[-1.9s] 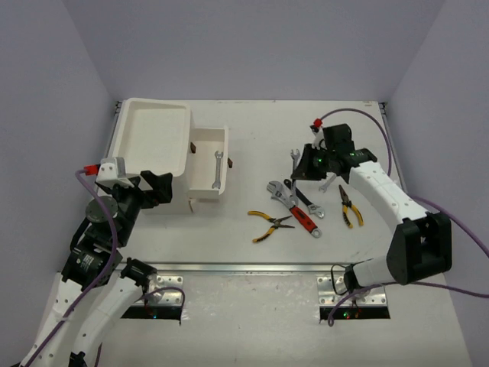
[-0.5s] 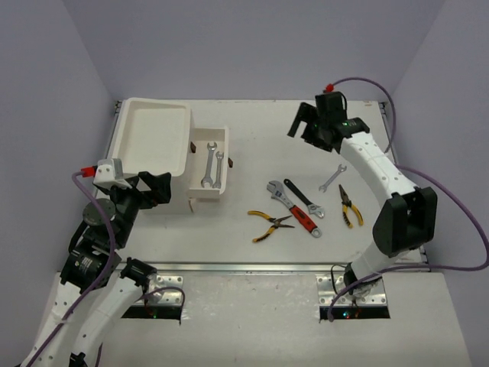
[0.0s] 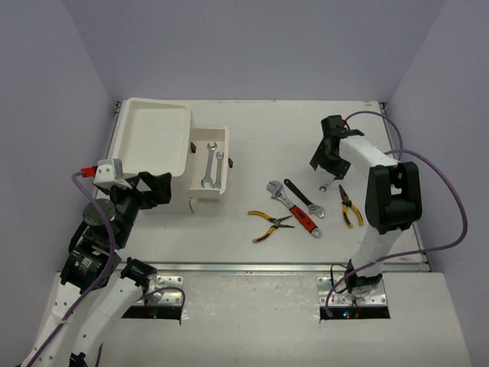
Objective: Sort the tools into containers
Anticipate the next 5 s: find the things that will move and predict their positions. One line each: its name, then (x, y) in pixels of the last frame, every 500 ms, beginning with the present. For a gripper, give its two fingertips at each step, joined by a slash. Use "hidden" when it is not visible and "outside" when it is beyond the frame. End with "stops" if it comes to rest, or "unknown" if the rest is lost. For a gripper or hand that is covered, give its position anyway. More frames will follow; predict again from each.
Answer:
small silver open-end wrench: (332, 178) (332, 178) (332, 178) (316, 172) (268, 155) (221, 155) (196, 165) (192, 171) hidden hidden hidden
medium silver open-end wrench: (219, 171) (219, 171) (219, 171) (219, 171) (219, 171) (219, 171) (219, 171) (219, 171) (208, 170) hidden hidden
white drawer with brown handle: (208, 163) (208, 163) (208, 163) (208, 163) (208, 163) (208, 163) (208, 163) (208, 163) (198, 162) (184, 161) (178, 161)
robot's right gripper: (319, 170)/(335, 178) (326, 175)/(336, 182) (333, 177)/(334, 178) (332, 183)/(332, 183) (307, 160)/(307, 160) (205, 137)/(206, 137) (205, 146)/(222, 149) (254, 155)/(254, 155) (220, 158)/(220, 158) (199, 161)/(199, 161) (203, 172)/(206, 172)

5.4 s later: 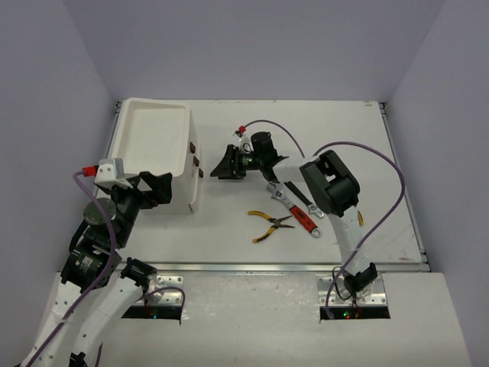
white drawer with brown handle: (180, 175) (180, 175) (180, 175) (184, 176) (207, 178) (212, 179) stops
robot's right gripper: (210, 175)/(217, 177) (202, 174)/(206, 177) (198, 174)/(200, 176) (202, 175)/(202, 175) (231, 179)/(231, 179) (238, 177)/(244, 181) (270, 171)/(291, 171) (318, 187)/(345, 185) (309, 195)/(335, 192) (267, 223)/(281, 216) (256, 219)/(259, 216)

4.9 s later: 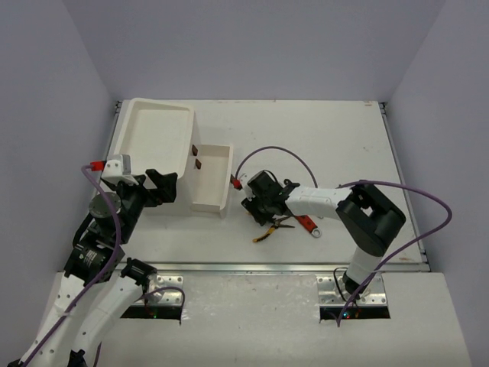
yellow-handled pliers: (270, 226) (262, 227) (239, 200) (219, 179) (211, 179) (209, 192) stops
yellow-handled pliers: (350, 208) (350, 208) (350, 208) hidden hidden hidden (350, 208) (350, 207) (349, 205) (270, 161) (210, 163)
robot's right gripper: (257, 220)/(263, 214) (254, 220)/(254, 220) (232, 188)/(232, 188) (207, 168)/(207, 168) (202, 174)/(201, 168) (212, 163)/(218, 136) (337, 172)/(363, 177) (345, 209)/(354, 211) (343, 210)/(343, 210) (262, 167)/(262, 167) (204, 169)/(204, 169)

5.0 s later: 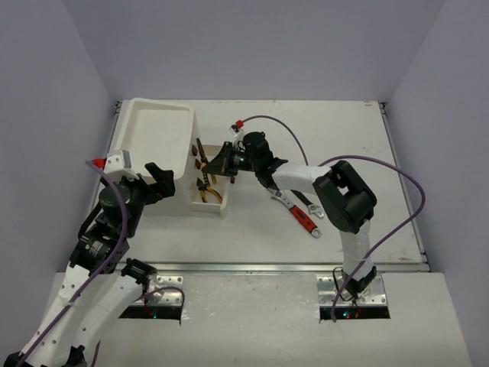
white drawer with brown handle: (212, 179) (212, 179) (212, 179) (204, 178) (190, 176) (177, 175) stops
yellow-handled pliers: (208, 191) (208, 191) (208, 191) (203, 190) (193, 189) hidden hidden hidden hidden hidden hidden
yellow-handled pliers: (206, 163) (206, 186) (206, 185) (201, 184) (191, 183) hidden hidden hidden hidden hidden hidden
robot's left gripper: (142, 177)/(171, 172) (146, 176)/(175, 173) (151, 176)/(179, 175) (141, 175)/(171, 173) (143, 175)/(172, 172) (141, 175)/(170, 172) (129, 177)/(158, 172) (130, 176)/(159, 172) (135, 176)/(164, 173) stops
robot's right gripper: (204, 169)/(204, 169) (204, 164)/(215, 168) (251, 169)/(251, 169) (224, 173)/(224, 173) (210, 172)/(210, 172) (194, 177)/(194, 177) (233, 173)/(242, 176) (289, 175)/(306, 172) (304, 203)/(314, 200) (305, 201)/(307, 200) (308, 201)/(310, 200)

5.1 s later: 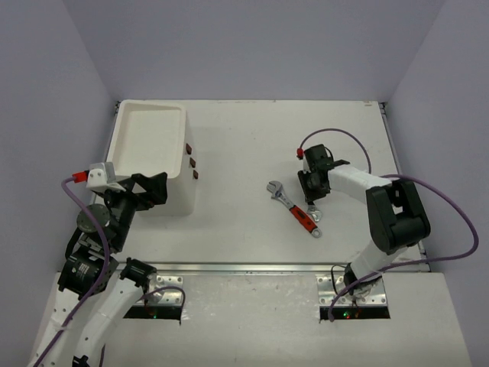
black-handled adjustable wrench: (309, 197) (310, 191) (292, 191) (275, 190) (256, 182) (234, 146) (159, 104) (158, 130) (163, 138) (167, 139) (168, 141)
robot's left gripper: (136, 175)/(165, 173) (146, 173)/(175, 173) (210, 169)/(230, 175) (250, 169)/(265, 175) (263, 169)/(267, 170) (253, 142)/(254, 142) (145, 83)/(146, 83) (158, 120)/(158, 120) (166, 127)/(167, 127) (158, 126)/(174, 125) (158, 130)/(169, 130)
robot's right gripper: (309, 200)/(311, 199) (309, 194)/(312, 194) (289, 185)/(292, 184) (268, 192)/(270, 191) (258, 196)/(259, 195) (260, 191)/(278, 181) (280, 197)/(302, 186) (278, 207)/(300, 195) (277, 209)/(298, 198) stops

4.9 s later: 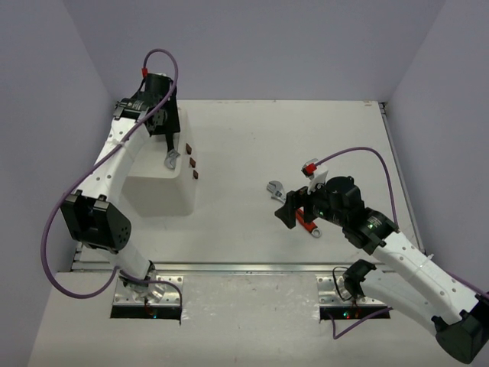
red-handled adjustable wrench: (293, 209) (293, 209) (293, 209) (293, 209) (293, 209) (293, 209) (293, 209) (296, 214) (294, 208) (291, 198) (291, 193)
robot's left gripper: (156, 130)/(171, 129) (162, 130)/(166, 131) (174, 124)/(178, 125) (149, 126)/(179, 131) (143, 133)/(176, 131) (149, 168)/(178, 168) (153, 175)/(181, 176) (182, 173)/(205, 179) (215, 189)/(231, 201) (244, 200)/(263, 214) (278, 197)/(291, 210)
robot's right gripper: (276, 212)/(297, 200) (276, 212)/(297, 200) (276, 212)/(296, 200) (275, 212)/(296, 200) (283, 216)/(306, 205) (284, 206)/(297, 198) (285, 202)/(288, 200) (291, 207)/(294, 206) (291, 201)/(294, 200) (288, 188)/(291, 188) (289, 181)/(292, 182)

